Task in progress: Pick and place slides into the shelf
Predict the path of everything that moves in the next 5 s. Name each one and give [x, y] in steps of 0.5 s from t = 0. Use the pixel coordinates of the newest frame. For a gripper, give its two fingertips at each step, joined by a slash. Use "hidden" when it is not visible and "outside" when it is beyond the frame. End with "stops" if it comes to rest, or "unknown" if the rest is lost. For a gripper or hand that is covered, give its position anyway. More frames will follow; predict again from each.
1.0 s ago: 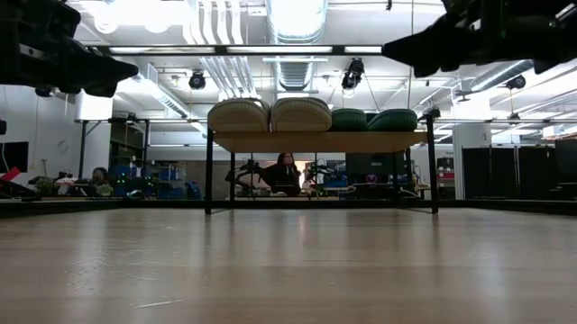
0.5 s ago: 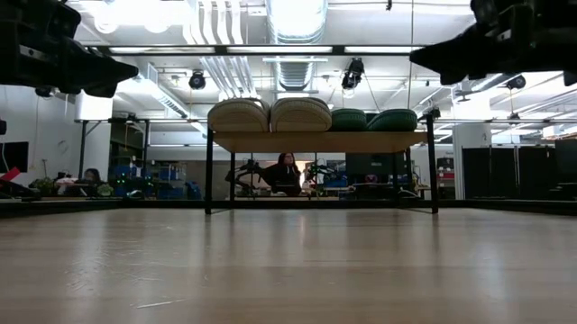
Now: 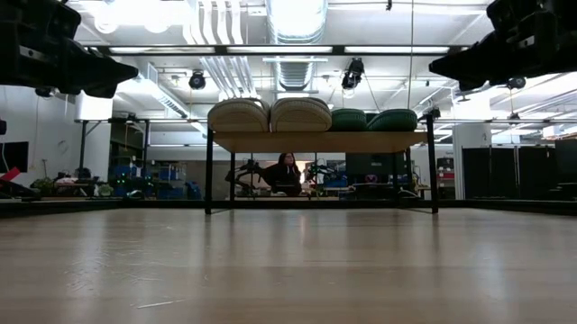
robot's left gripper: [133, 76]/[133, 76] [132, 80]/[132, 80] [139, 81]/[139, 81] stops
robot's right gripper: [429, 67]/[427, 68] [451, 73]/[449, 75] [457, 89]/[456, 90] [458, 87]/[458, 87] stops

